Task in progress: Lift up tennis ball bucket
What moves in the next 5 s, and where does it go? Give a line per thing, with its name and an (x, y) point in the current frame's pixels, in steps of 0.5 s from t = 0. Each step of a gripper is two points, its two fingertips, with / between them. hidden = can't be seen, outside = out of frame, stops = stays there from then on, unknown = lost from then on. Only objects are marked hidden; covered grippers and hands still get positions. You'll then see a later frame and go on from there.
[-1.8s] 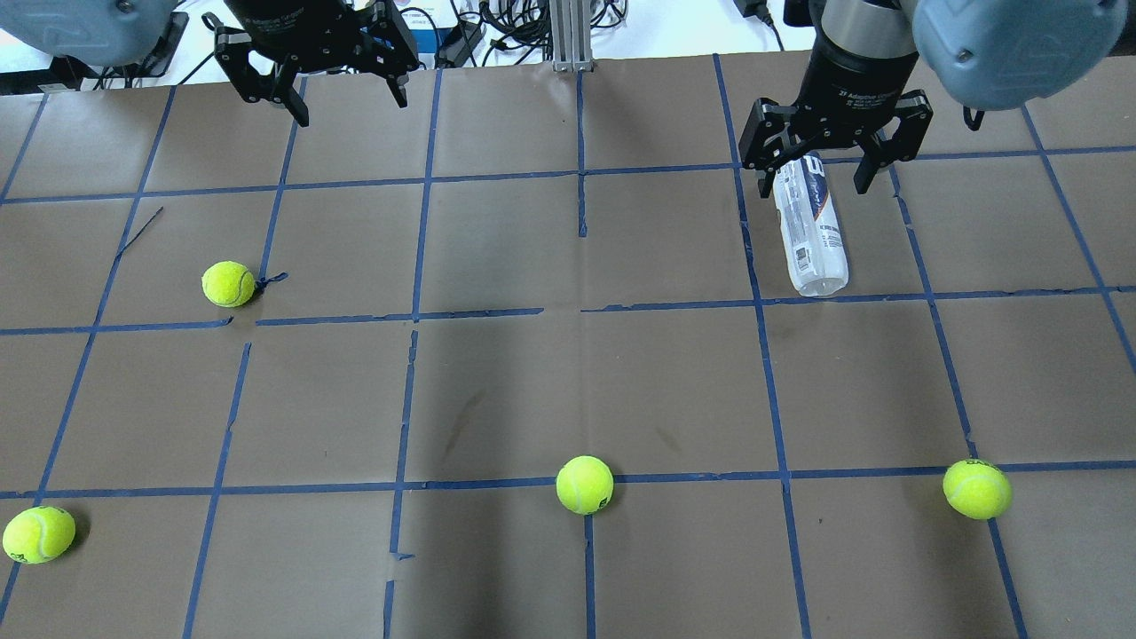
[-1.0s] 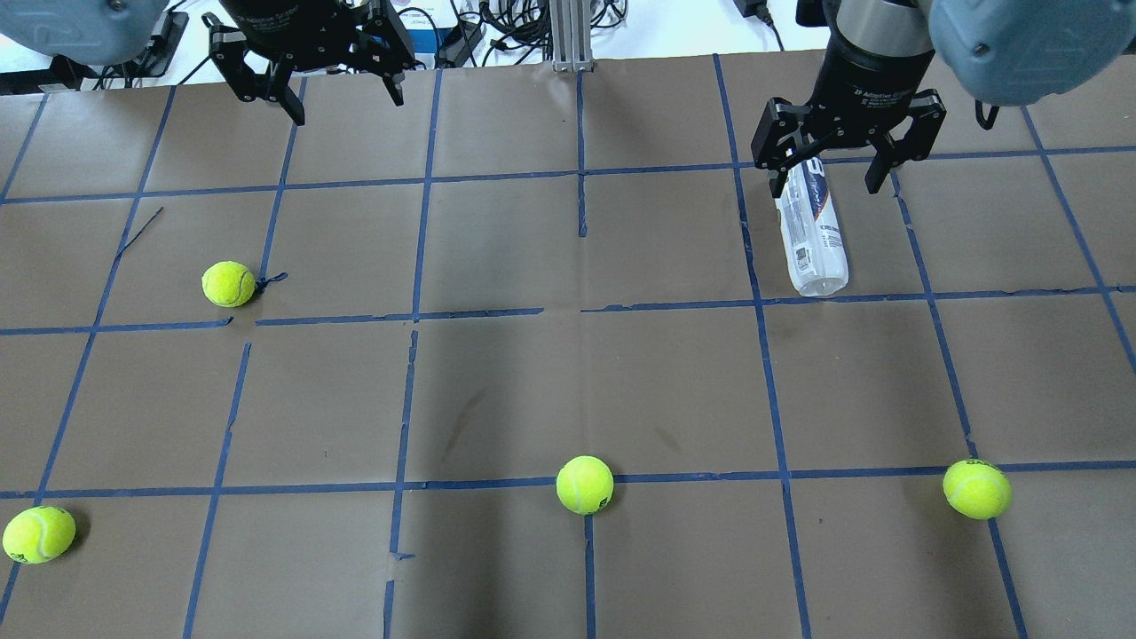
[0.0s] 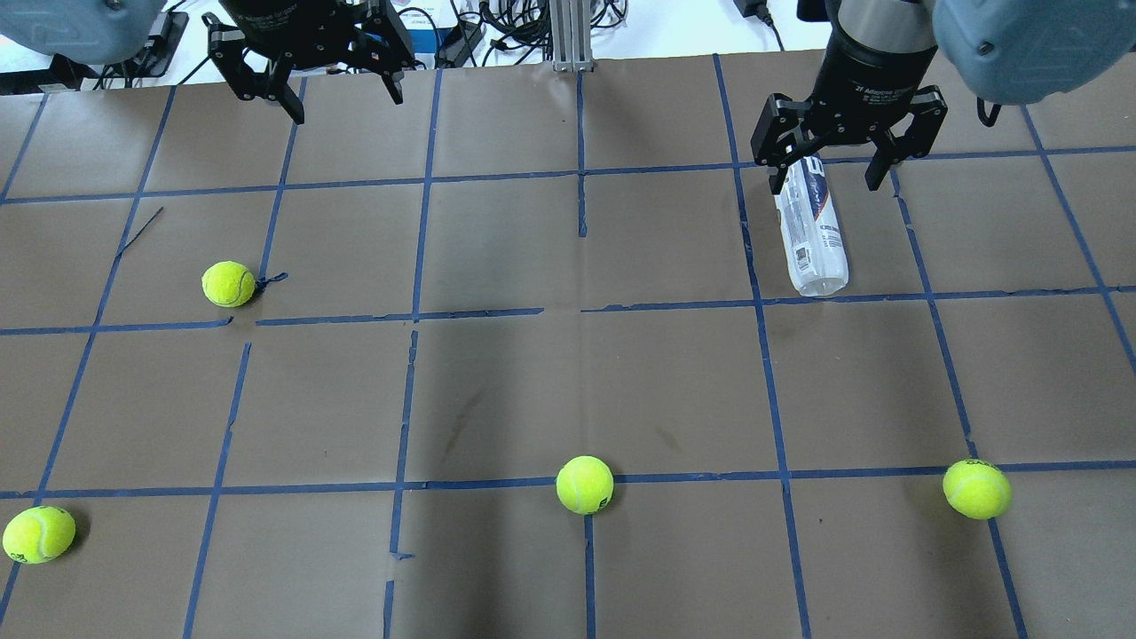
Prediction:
robot's right gripper: (778, 187)/(866, 183) (777, 186)/(866, 183) (779, 186)/(868, 183) (773, 180)/(862, 178) (773, 181)/(863, 178) (784, 181)/(874, 174) (789, 180)/(879, 172) (797, 179)/(888, 170) (791, 182)/(882, 173) (768, 186)/(856, 183) (766, 189)/(855, 187)

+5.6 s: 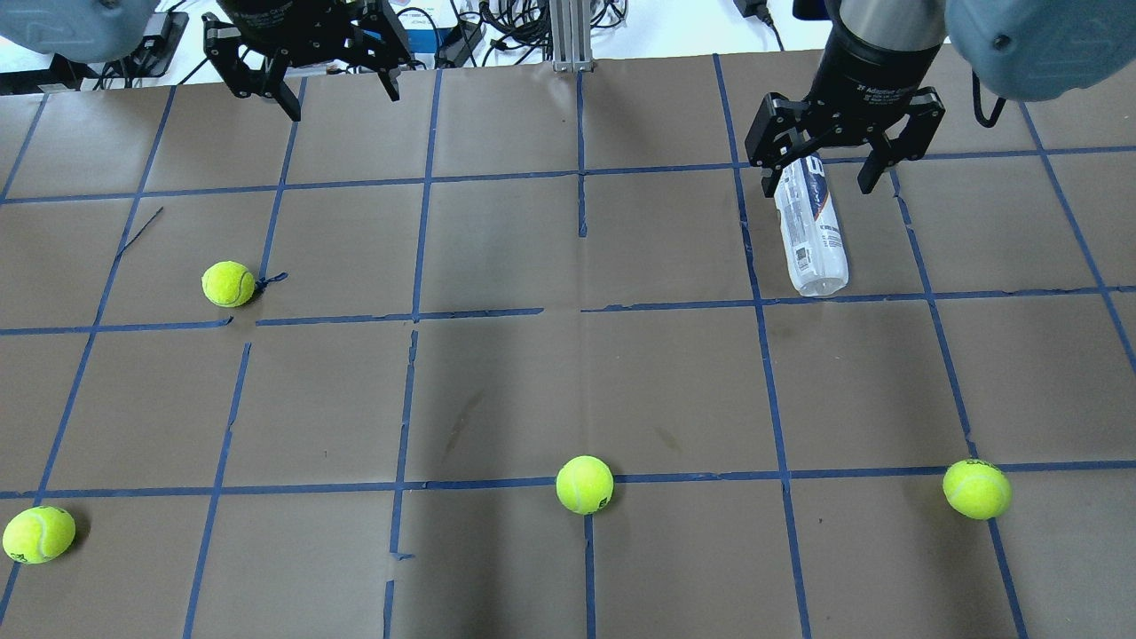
robot's left gripper: (302, 113)/(391, 94) (302, 115)/(391, 97) (304, 134)/(393, 116) stops
robot's right gripper: (770, 189)/(858, 187) (770, 190)/(858, 187) (766, 187)/(853, 184) (766, 182)/(853, 179) (771, 177)/(859, 174) (783, 192)/(875, 187) (780, 183)/(870, 178) (771, 163)/(851, 152) (781, 177)/(849, 167) (781, 202)/(843, 194) (777, 211)/(838, 204)

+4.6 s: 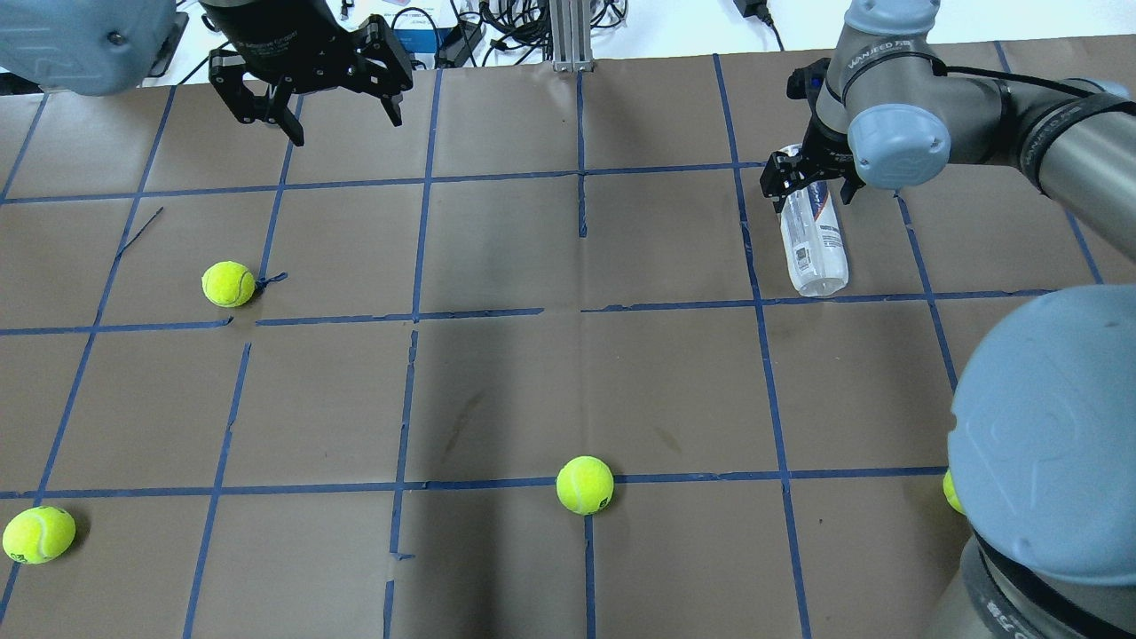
clear tennis ball can: (809, 222) (809, 222) (806, 220) (784, 198) (685, 181) (570, 178) (494, 185) (500, 189) (554, 192) (565, 205) (576, 218)
robot's right gripper: (781, 204)/(843, 197) (777, 213)/(837, 206) (778, 217)/(831, 211) (769, 196)/(811, 188) (660, 188)/(697, 166) (556, 197)/(578, 159) (488, 205)/(498, 163) (495, 212)/(495, 170) (553, 209)/(547, 170) (579, 229)/(573, 188) (587, 234)/(580, 180)

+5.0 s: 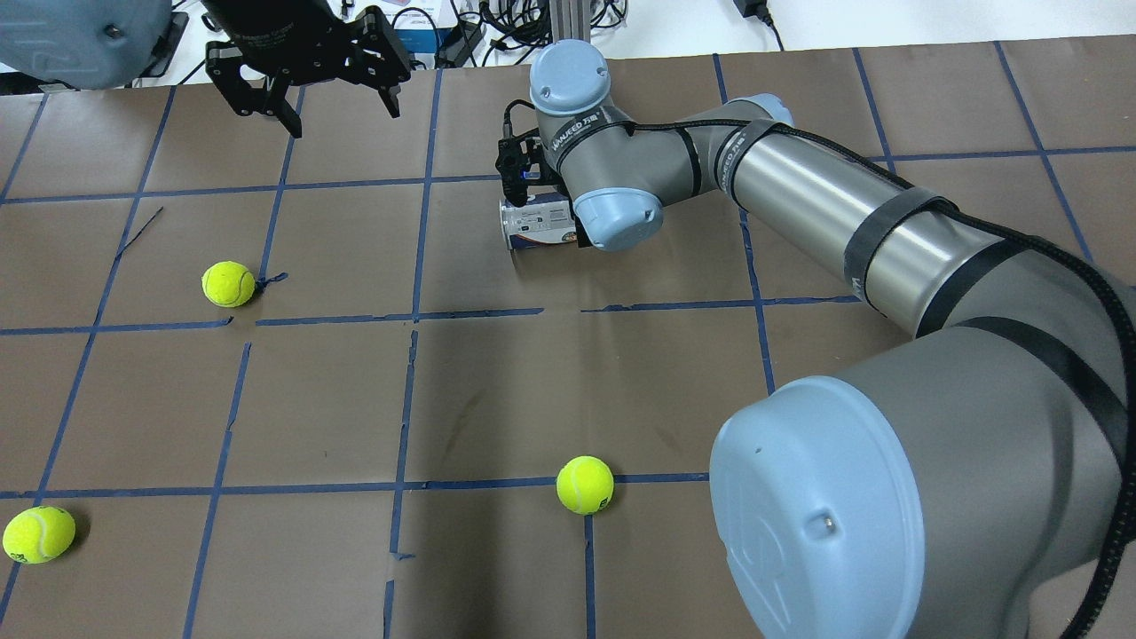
clear tennis ball can: (577, 218) (577, 218) (577, 218) (577, 218) (577, 218) (583, 214) (591, 204) (572, 157) (536, 127) (470, 136) (454, 155)
robot's left gripper: (304, 130)/(392, 112) (339, 152)/(416, 124) (402, 161)/(461, 131) (449, 193)/(497, 166) (495, 227)/(534, 196) (523, 225)/(553, 193) (541, 200)/(549, 192) (545, 146)/(547, 143) (525, 79)/(528, 76) (464, 102)/(468, 101) (461, 130)/(466, 131)
robot's right gripper: (587, 234)/(580, 180) (585, 203)/(578, 145) (643, 130)/(652, 68) (705, 104)/(744, 52) (777, 122)/(842, 94) (809, 140)/(898, 133) (779, 159)/(870, 156) (795, 154)/(883, 141) (779, 157)/(865, 147) (773, 166)/(859, 160) (768, 167)/(854, 163)

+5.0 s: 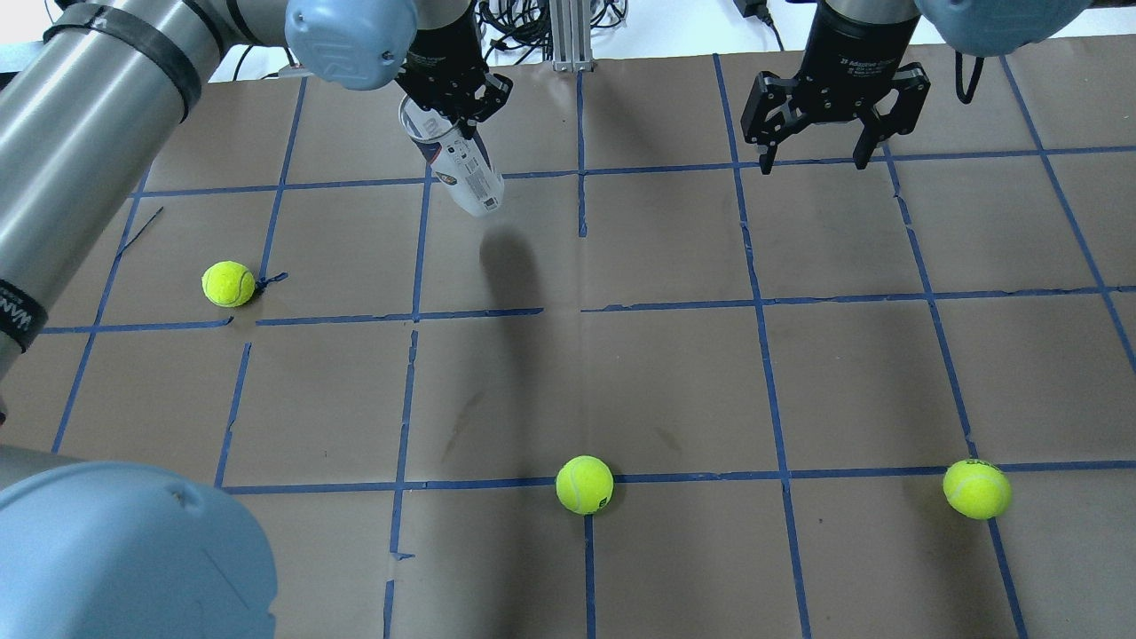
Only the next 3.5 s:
clear tennis ball can: (453, 156) (469, 172) stops
robot's left gripper: (463, 132)/(467, 133) (480, 154)/(484, 155) (479, 153)/(484, 156) (452, 135)/(493, 154) (360, 102)/(440, 130) (317, 158)/(404, 169) (290, 202)/(380, 206) (259, 203)/(351, 204)
robot's right gripper: (766, 167)/(853, 163) (745, 170)/(830, 163) (756, 170)/(840, 160) (773, 166)/(857, 154) (792, 159)/(881, 145) stops

